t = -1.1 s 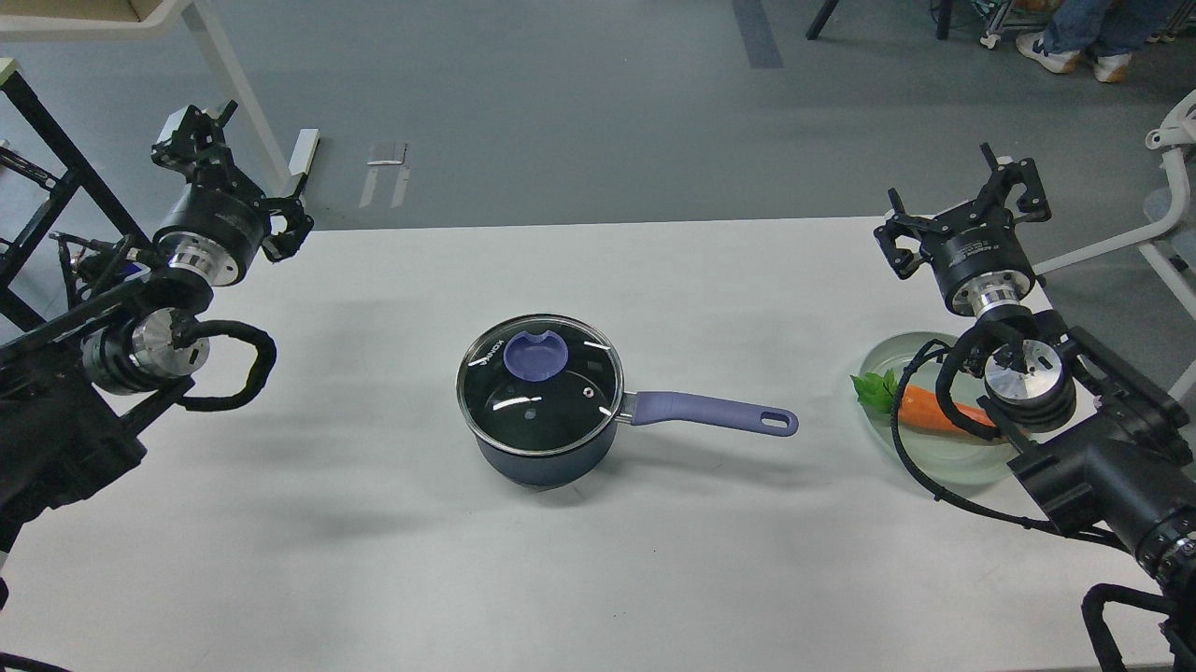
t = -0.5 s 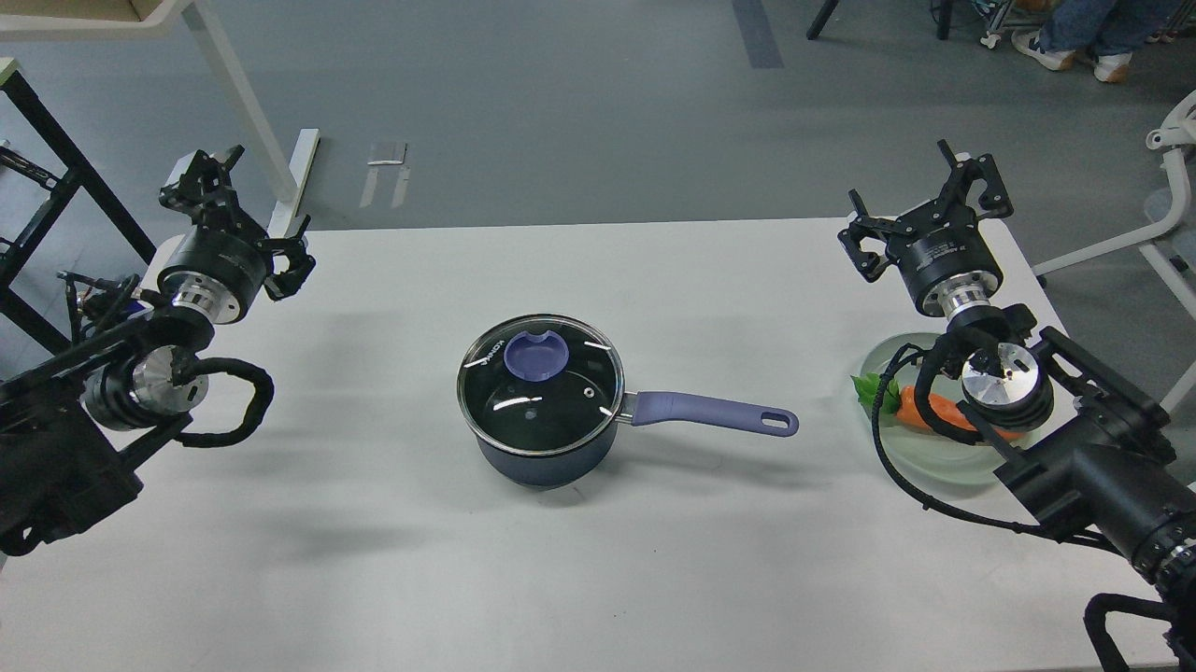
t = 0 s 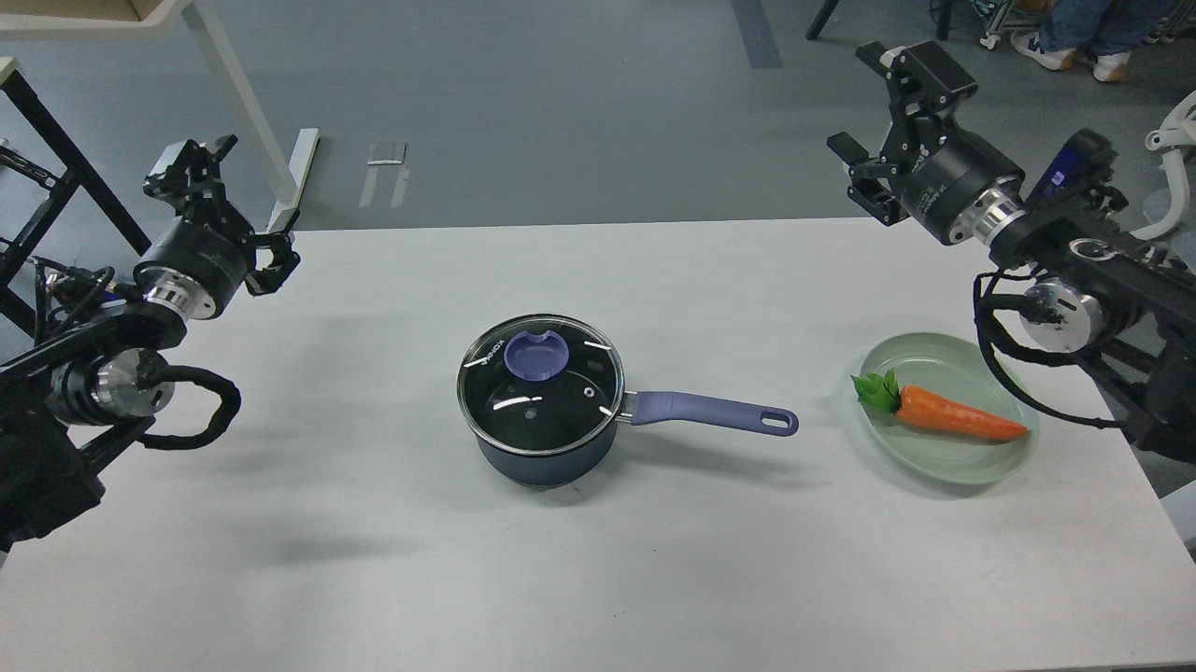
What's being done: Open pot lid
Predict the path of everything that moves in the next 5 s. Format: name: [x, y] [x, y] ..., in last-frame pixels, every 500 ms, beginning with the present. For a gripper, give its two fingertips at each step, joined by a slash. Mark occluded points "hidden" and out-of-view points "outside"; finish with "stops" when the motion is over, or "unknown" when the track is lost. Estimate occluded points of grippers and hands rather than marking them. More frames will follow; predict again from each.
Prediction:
glass lid with purple knob: [540, 383] [540, 383] [540, 383] [540, 382] [540, 377] [539, 379] [539, 380] [536, 375] [538, 349] [427, 303] [308, 391]
robot's left gripper: [226, 138]/[284, 205] [234, 130]/[289, 199] [241, 113]/[294, 184] [243, 102]/[297, 173] [300, 99]/[339, 175] [524, 196]/[485, 202] [567, 367]/[525, 315] [548, 367]/[516, 328] [548, 344]/[530, 322] [394, 291]/[373, 273] [279, 390]/[256, 375]
robot's right gripper: [844, 50]/[823, 132] [651, 284]/[702, 256] [698, 435]/[720, 384] [697, 422]/[706, 402] [696, 420]/[702, 406] stops

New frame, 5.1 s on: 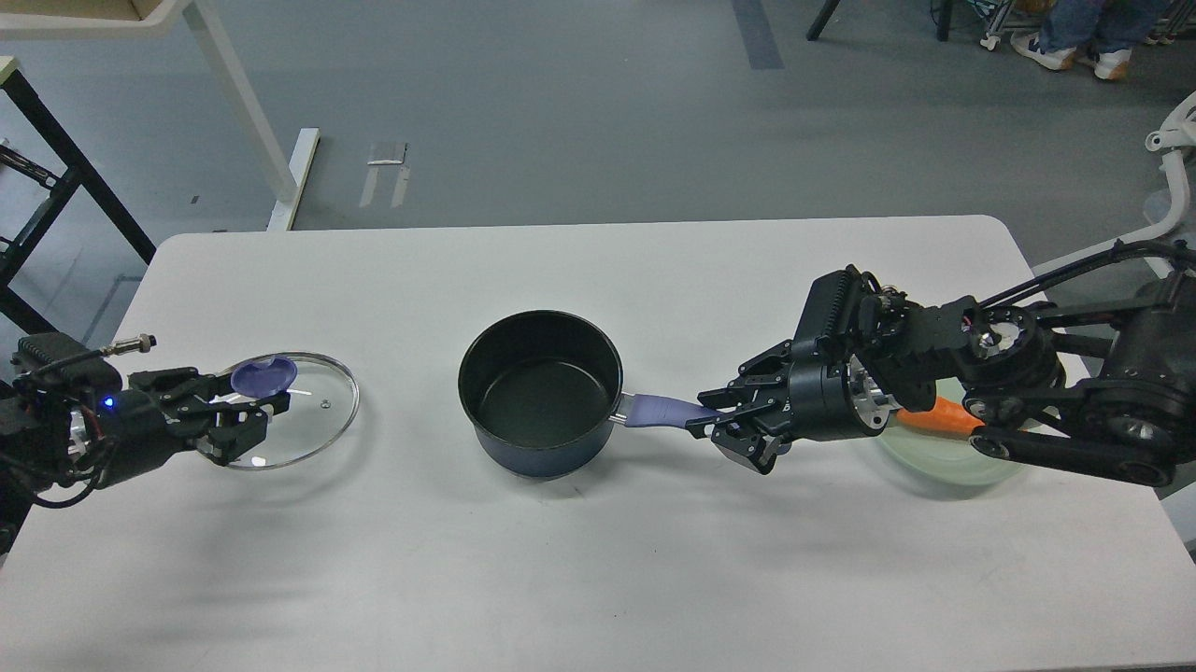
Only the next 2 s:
robot's left gripper: [281, 396]/[257, 381] [299, 410]/[255, 384] [262, 311]/[202, 309] [171, 118]/[164, 180] [220, 67]/[263, 141]
robot's right gripper: [694, 426]/[700, 412] [694, 428]/[700, 413] [686, 444]/[714, 380] [700, 176]/[752, 169] [916, 17]/[895, 99]

